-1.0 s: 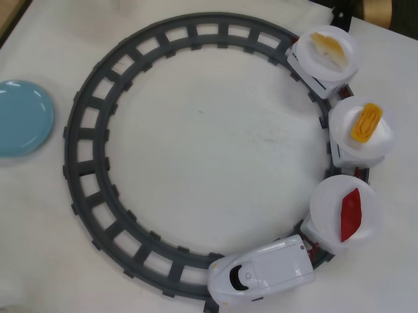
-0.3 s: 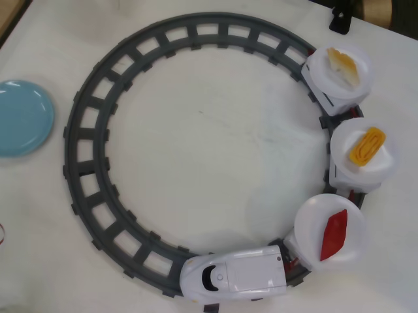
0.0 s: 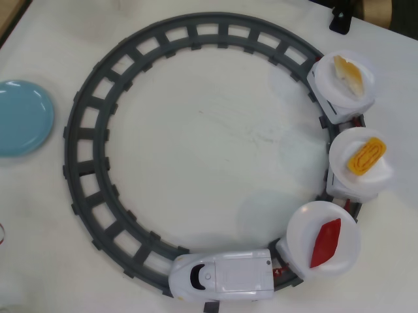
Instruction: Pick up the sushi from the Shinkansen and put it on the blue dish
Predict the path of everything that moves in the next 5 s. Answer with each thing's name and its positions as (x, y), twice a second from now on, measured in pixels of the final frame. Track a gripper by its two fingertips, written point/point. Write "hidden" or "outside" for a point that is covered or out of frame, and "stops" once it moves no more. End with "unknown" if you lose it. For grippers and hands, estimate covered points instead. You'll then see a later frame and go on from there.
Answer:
red tuna sushi: (325, 243) (311, 254) (293, 263) (274, 270) (255, 276) (235, 278) (214, 278) (195, 275) (175, 271) (157, 255) (155, 249)
white toy Shinkansen locomotive: (221, 276) (202, 276) (184, 272) (167, 265) (150, 259) (136, 249) (121, 236) (110, 224) (100, 211) (92, 194) (88, 179)
yellow egg sushi: (366, 156) (363, 173) (358, 189) (349, 204) (340, 219) (328, 232) (314, 245) (300, 254) (282, 262) (264, 268) (244, 272)
white and yellow fish sushi: (349, 76) (357, 91) (362, 106) (365, 122) (368, 139) (368, 155) (365, 172) (359, 188) (351, 203) (342, 218) (330, 232)
train car with white plate: (321, 240) (307, 250) (292, 260) (274, 266) (255, 273) (237, 275) (218, 276) (198, 274) (180, 269) (163, 263) (146, 255)
train car with white plate: (361, 163) (359, 179) (353, 195) (344, 209) (336, 224) (324, 237) (310, 248) (295, 258) (279, 265) (261, 271) (242, 275)
train car with white plate: (343, 85) (351, 99) (357, 113) (361, 129) (364, 144) (363, 160) (360, 177) (355, 192) (347, 207) (338, 221) (327, 234)
white robot gripper: outside outside outside outside (78, 188)/(84, 195) (138, 235)/(151, 275) (159, 239)/(176, 296) (163, 239)/(183, 301) (156, 246)/(176, 306) (134, 236)/(151, 273) (131, 241)/(145, 264)

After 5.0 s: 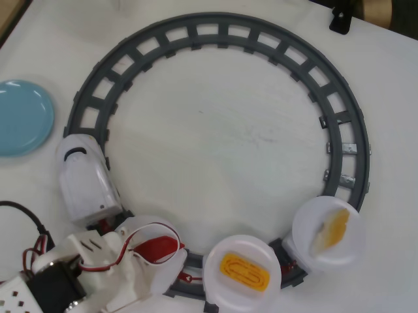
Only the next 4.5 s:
red tuna sushi: (155, 249) (118, 159) hidden hidden (0, 113) (2, 114) stops
white toy Shinkansen locomotive: (88, 179) (83, 163) (80, 146) (80, 130) (82, 114) (87, 101) (93, 88) (103, 77) (113, 65) (120, 56)
yellow egg sushi: (244, 272) (225, 273) (204, 272) (184, 267) (165, 261) (147, 252) (131, 242) (117, 228) (104, 214) (93, 203)
white and yellow fish sushi: (330, 232) (318, 243) (302, 253) (285, 262) (267, 268) (247, 271) (227, 274) (207, 271) (187, 267) (171, 265)
train car with white plate: (146, 255) (129, 245) (115, 231) (103, 218) (92, 203) (85, 187) (79, 170) (78, 153) (77, 136) (76, 123)
train car with white plate: (242, 275) (223, 276) (202, 274) (182, 270) (164, 263) (147, 255) (131, 246) (118, 232) (105, 218) (95, 207)
train car with white plate: (327, 234) (314, 246) (298, 256) (281, 264) (263, 270) (244, 274) (224, 276) (204, 273) (185, 269) (169, 267)
white robot gripper: (131, 241)/(145, 264) (96, 161)/(110, 179) outside outside outside outside (0, 112)/(7, 128) outside outside outside

